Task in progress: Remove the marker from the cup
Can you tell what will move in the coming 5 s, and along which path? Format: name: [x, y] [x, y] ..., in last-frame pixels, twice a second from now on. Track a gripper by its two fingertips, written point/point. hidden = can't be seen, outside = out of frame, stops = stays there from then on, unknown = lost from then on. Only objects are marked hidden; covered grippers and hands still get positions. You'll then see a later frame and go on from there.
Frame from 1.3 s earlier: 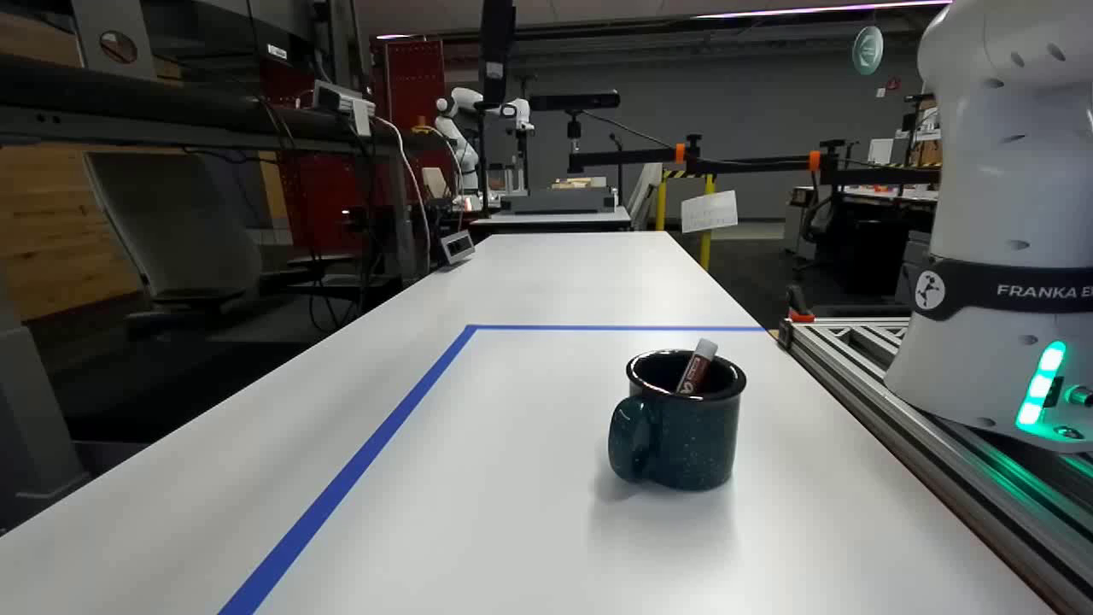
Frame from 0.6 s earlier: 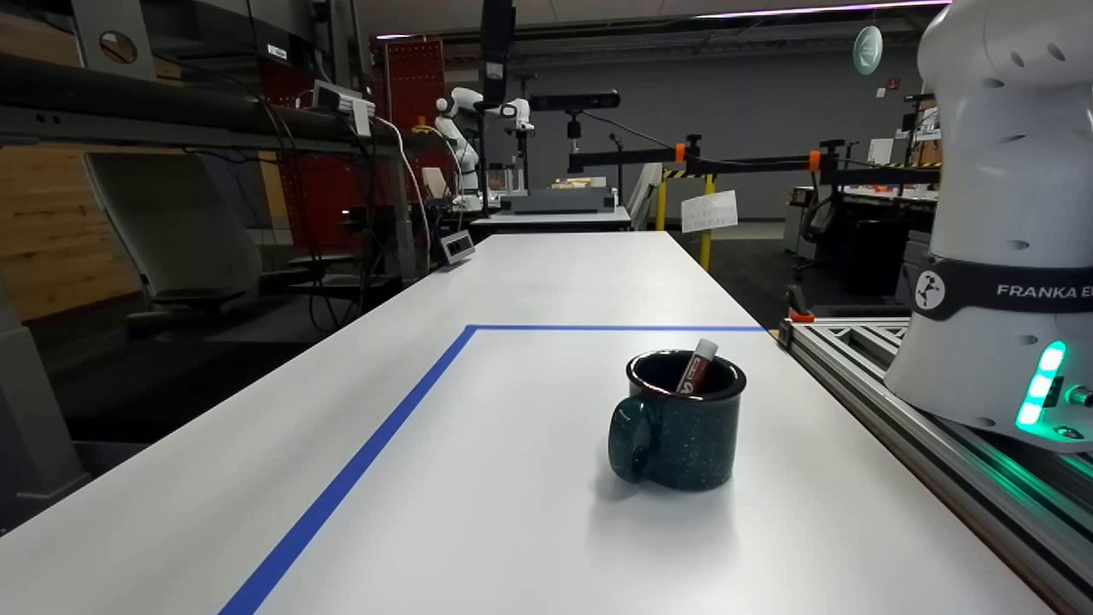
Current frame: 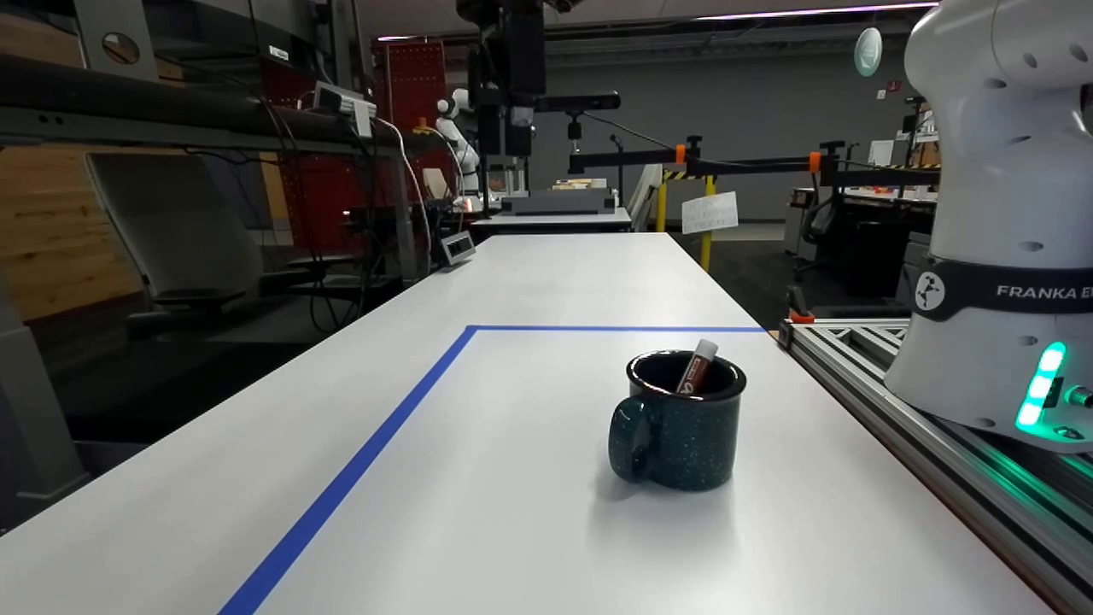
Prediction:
brown Expo marker: [680, 400] [680, 400] [680, 400] [680, 400] [680, 400] [680, 400] [680, 400] [678, 399] [672, 395] [664, 340] [631, 266]
gripper: [489, 155]/[518, 158] [566, 194]/[619, 190] [588, 239]/[654, 243] [622, 291]/[699, 302] [649, 322]/[708, 333] [672, 342]/[713, 351] [665, 354]/[710, 366] [666, 368]/[702, 379] [680, 378]/[699, 384] [671, 323]/[689, 326] [650, 243]/[661, 246]

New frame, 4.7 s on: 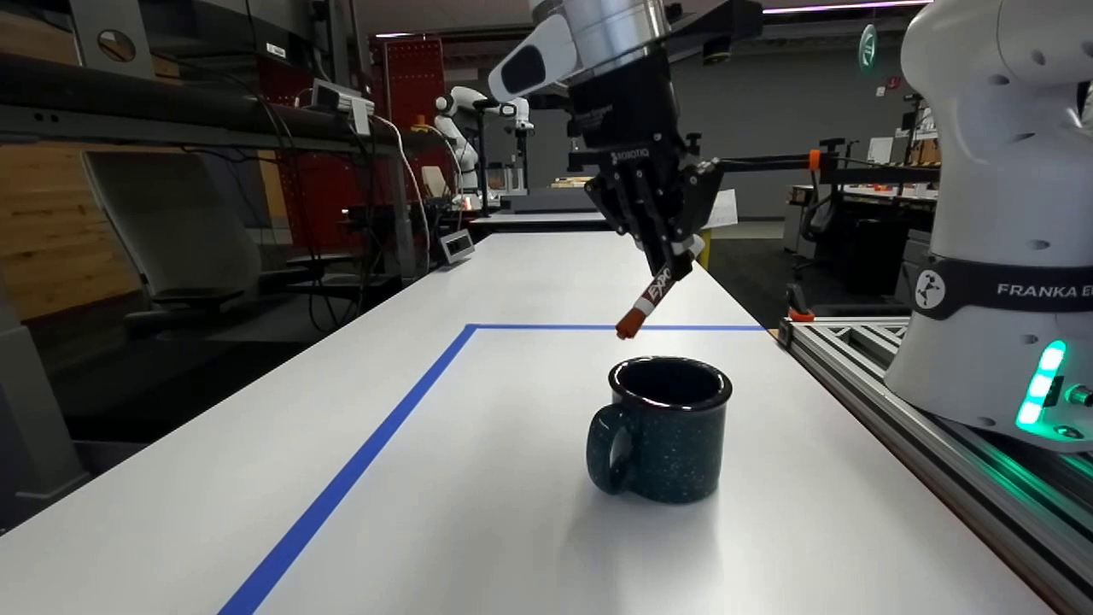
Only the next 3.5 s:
brown Expo marker: [659, 287] [606, 252] [555, 300] [583, 356] [589, 370] [594, 383] stops
gripper: [662, 274]/[678, 276] [615, 244]/[621, 248] [565, 297]/[567, 303] [595, 350]/[597, 358] [606, 364]/[610, 378] [574, 326]/[584, 355] [615, 282]/[625, 293] [631, 260]/[639, 267]

